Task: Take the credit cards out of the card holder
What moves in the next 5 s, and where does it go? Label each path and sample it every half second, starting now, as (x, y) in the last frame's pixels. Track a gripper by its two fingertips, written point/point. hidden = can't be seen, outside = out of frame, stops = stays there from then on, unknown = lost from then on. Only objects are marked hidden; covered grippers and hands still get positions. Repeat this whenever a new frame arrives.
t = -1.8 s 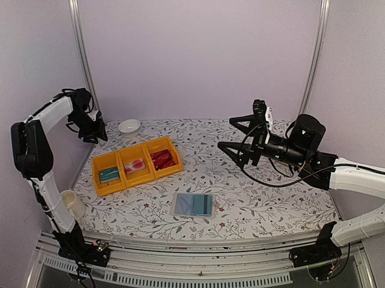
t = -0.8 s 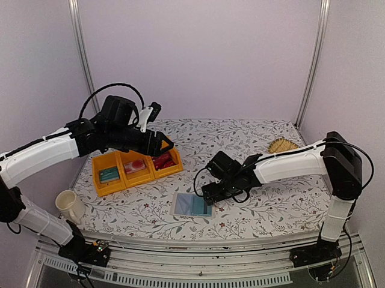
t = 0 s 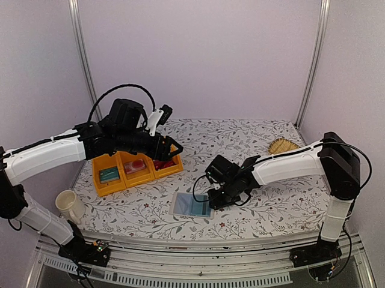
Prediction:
cream card holder with blue sleeves: (192, 205) (192, 189) (189, 176) (199, 168) (196, 181) (200, 179) (197, 166) (199, 156) (201, 155) (202, 143) (204, 121)
robot's left gripper: (170, 144)/(183, 150) (172, 158)/(184, 166) (163, 156)/(171, 174) (174, 163)/(173, 199) (194, 157)/(188, 197) (203, 183)/(198, 201) (196, 167)/(196, 168) (192, 156)/(193, 157) (198, 161)/(199, 162) (198, 164)/(199, 165) (183, 150)/(187, 167)
robot's right gripper: (211, 205)/(217, 204) (202, 183)/(203, 183) (204, 151)/(204, 151) (203, 133)/(203, 132) (200, 145)/(200, 145) (204, 150)/(203, 150) (215, 153)/(215, 123) (225, 155)/(228, 125) (207, 166)/(207, 146) (207, 151)/(207, 149) (213, 122)/(213, 121)

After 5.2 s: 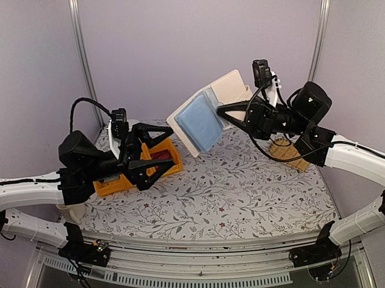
cream card holder with blue sleeves: (208, 113) (203, 112) (199, 114) (194, 120) (189, 125) (188, 127) (190, 127) (193, 127) (196, 130) (199, 138) (200, 148)
robot's left gripper: (172, 130)/(173, 161) (183, 129)/(185, 142) (184, 131)/(184, 133) (187, 130)/(188, 132) (171, 115)/(182, 135) (182, 126)/(191, 152) (180, 130)/(188, 156) (181, 146)/(181, 151) (180, 139)/(180, 139) (181, 144)/(181, 144) (186, 153)/(187, 153)
robot's right gripper: (218, 109)/(217, 108) (213, 109)/(212, 108) (214, 111)/(213, 110) (192, 128)/(192, 128) (194, 129)/(194, 129) (195, 130)/(195, 129) (197, 128)/(197, 128) (199, 128)/(198, 127) (200, 139)/(196, 129) (200, 163)/(196, 144) (198, 162)/(200, 143)

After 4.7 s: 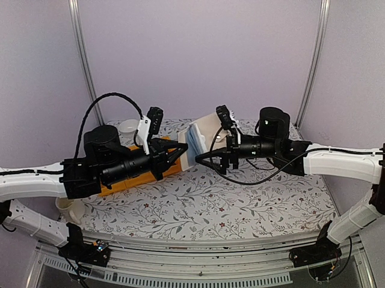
cream card holder with blue sleeves: (202, 140) (198, 156) (195, 155) (197, 154) (197, 154) (197, 153) (196, 152) stops
robot's left gripper: (186, 146)/(187, 146) (185, 155)/(186, 155) (181, 154)/(181, 155) (184, 154)/(184, 155) (182, 154)/(182, 154) (182, 153)/(182, 153) (180, 151)/(181, 151) (179, 151)/(179, 151) stops
robot's right gripper: (196, 159)/(200, 140) (200, 164)/(199, 149) (200, 158)/(199, 150) (197, 151)/(199, 144) (197, 160)/(197, 148) (197, 147)/(201, 140) (191, 159)/(195, 146) (194, 158)/(196, 148) (201, 160)/(200, 155) (202, 155)/(202, 147) (197, 150)/(200, 143)

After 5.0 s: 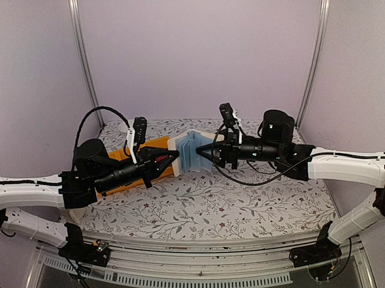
cream card holder with blue sleeves: (193, 152) (193, 151) (192, 151) (191, 152) (192, 153) (195, 157) (197, 161) (200, 164) (200, 160) (201, 158) (204, 153)
teal VIP credit card: hidden hidden hidden hidden hidden hidden hidden (186, 166) (185, 160) (187, 157) (192, 151)
robot's left gripper: (177, 152)/(177, 152) (176, 150)/(176, 151) (175, 150)/(176, 150) (175, 151)/(175, 151) (175, 152)/(175, 152) (162, 152)/(181, 164) (175, 157)/(189, 173) (181, 160)/(189, 171) (184, 171)/(184, 172) (171, 152)/(182, 163) (177, 143)/(186, 149)
robot's right gripper: (197, 150)/(201, 142) (191, 159)/(196, 145) (194, 156)/(197, 145) (201, 152)/(202, 144) (200, 149)/(200, 149) (218, 134)/(220, 133) (217, 160)/(217, 159) (214, 164)/(213, 163) (216, 164)/(215, 163) (210, 158)/(210, 157) (211, 149)/(212, 149)

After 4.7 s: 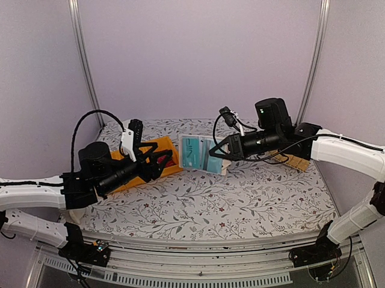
cream card holder with blue sleeves: (203, 155) (205, 152) (207, 149) (206, 150) (205, 151) (204, 151) (204, 151) (204, 151) (204, 148) (204, 145) (203, 144)
teal VIP credit card: (191, 152) (192, 149) (193, 146) (191, 147) (189, 146) (187, 146) (187, 147) (189, 149) (191, 149) (187, 148) (180, 148)
robot's left gripper: (157, 145)/(171, 151) (192, 146)/(201, 153) (193, 144)/(202, 150) (186, 145)/(196, 152) (184, 141)/(193, 146) (181, 136)/(189, 139) (192, 143)/(193, 143) (190, 144)/(190, 144) (192, 145)/(192, 145) (198, 151)/(198, 151) (181, 143)/(182, 143)
robot's right gripper: (210, 153)/(211, 153) (211, 148)/(211, 149) (206, 150)/(206, 150) (204, 153)/(205, 153) (205, 151)/(205, 151) (204, 149)/(204, 149) (202, 152)/(203, 151) (213, 148)/(213, 148) (210, 146)/(210, 146) (216, 142)/(217, 143) (213, 141)/(213, 141)

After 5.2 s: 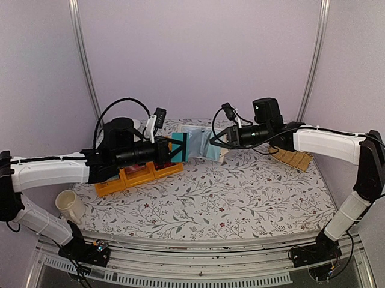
cream card holder with blue sleeves: (203, 143) (199, 167) (199, 179) (199, 186) (199, 185) (198, 184) (201, 183) (206, 180) (211, 178) (215, 179) (219, 181)
teal VIP credit card: (179, 148) (189, 163) (194, 173) (196, 181) (190, 188) (181, 199) (177, 203) (178, 203) (178, 204) (179, 207) (180, 208)
robot's left gripper: (185, 145)/(185, 145) (195, 151)/(195, 151) (197, 178)/(202, 180) (196, 175)/(205, 178) (197, 171)/(208, 176) (197, 164)/(210, 169) (179, 191)/(196, 206) (172, 195)/(186, 211) (177, 198)/(185, 211) (183, 202)/(190, 212) (173, 184)/(186, 193)
robot's right gripper: (212, 141)/(212, 141) (204, 160)/(205, 160) (206, 181)/(207, 182) (206, 181)/(207, 181) (206, 180)/(207, 181) (206, 180)/(207, 180) (207, 180)/(207, 180) (218, 175)/(218, 176) (220, 175)/(220, 175) (222, 174)/(223, 174) (232, 173)/(240, 176)

